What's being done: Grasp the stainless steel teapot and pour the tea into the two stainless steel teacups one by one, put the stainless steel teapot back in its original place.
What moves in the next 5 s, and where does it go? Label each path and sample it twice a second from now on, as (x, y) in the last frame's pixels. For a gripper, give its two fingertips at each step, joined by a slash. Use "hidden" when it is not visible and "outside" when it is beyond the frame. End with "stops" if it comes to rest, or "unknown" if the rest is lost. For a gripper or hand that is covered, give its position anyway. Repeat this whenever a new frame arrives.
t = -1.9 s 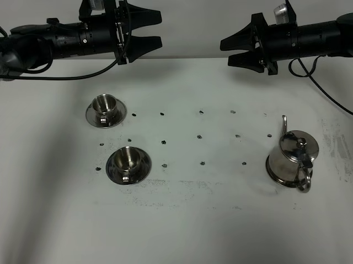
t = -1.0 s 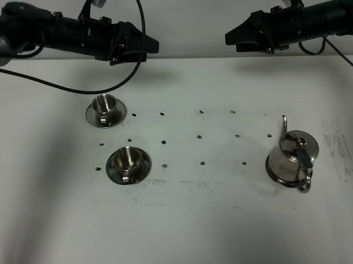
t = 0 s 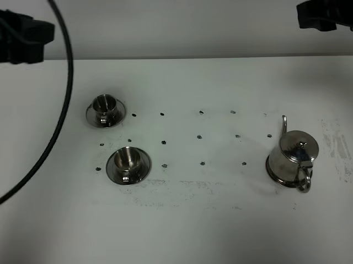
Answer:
right gripper: (298, 10)/(301, 24) (290, 46)/(295, 65) (280, 70)/(286, 92) (276, 70)/(283, 93) (275, 72)/(282, 95) (281, 89)/(286, 108) (277, 112)/(284, 133) (277, 128)/(286, 153) (287, 142)/(297, 161) (295, 157)/(309, 166) (298, 162)/(311, 167)

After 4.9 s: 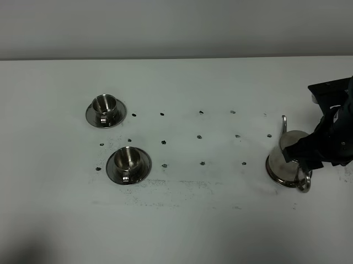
stainless steel teapot: (292, 156) (291, 156) (291, 155) (291, 153) (290, 147) (281, 113) (234, 83) (192, 75) (167, 76) (157, 80) (147, 81)
right gripper: (298, 161)/(311, 167) (298, 167)/(310, 169) (299, 172)/(309, 169) (303, 170)/(309, 168) (304, 165)/(310, 162) (297, 132)/(302, 129) (253, 97)/(258, 93) (213, 83)/(216, 78) (188, 80)/(191, 75) (179, 82)/(180, 77) (170, 81)/(170, 76)

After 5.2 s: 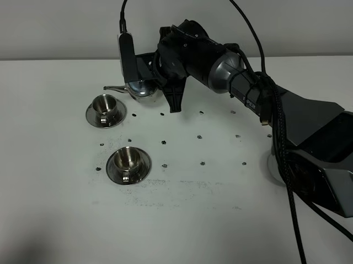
stainless steel teapot: (145, 81) (143, 80) (140, 77) (138, 75) (138, 75) (138, 75) (138, 74) (137, 72) stops
right gripper: (167, 81)/(167, 75) (165, 78)/(164, 72) (161, 73)/(159, 67) (158, 70)/(155, 64) (157, 68)/(154, 64) (156, 67)/(152, 63) stops

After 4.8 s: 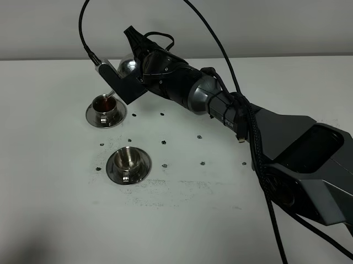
stainless steel teapot: (136, 71) (133, 72) (137, 78) (147, 94) (148, 110) (149, 111) (163, 121) (182, 143) (177, 134) (171, 129) (167, 127)
right gripper: (154, 64)/(150, 59) (155, 69)/(153, 64) (160, 81)/(161, 75) (167, 104)/(170, 99) (165, 122)/(169, 117) (167, 123)/(171, 119) (184, 131)/(187, 126) (206, 146)/(206, 139) (201, 130)/(199, 124) (193, 123)/(190, 117) (186, 119)/(183, 114)

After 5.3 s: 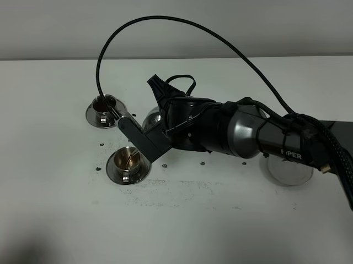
stainless steel teapot: (164, 125) (164, 121) (163, 117) (163, 112) (161, 113) (159, 114) (160, 115) (163, 122) (161, 143) (166, 171) (188, 144)
right gripper: (183, 116)/(179, 111) (181, 111)/(176, 107) (179, 107)/(175, 102) (178, 102)/(173, 98) (176, 102)/(171, 99) (174, 103)/(169, 99) (176, 105)/(172, 101) (185, 117)/(182, 111) (189, 147)/(189, 141) (189, 182)/(192, 176) (209, 158)/(214, 153)

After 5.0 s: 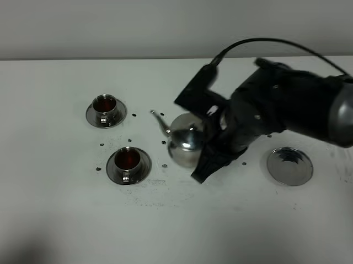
stainless steel teapot: (190, 141) (276, 129) (296, 143) (293, 152) (291, 155) stops
right gripper: (211, 156)/(216, 151) (291, 150)/(297, 147) (309, 165)/(315, 163) (306, 172)/(312, 170) (302, 175)/(312, 171) (297, 166)/(313, 166) (294, 148)/(311, 158) outside outside outside outside

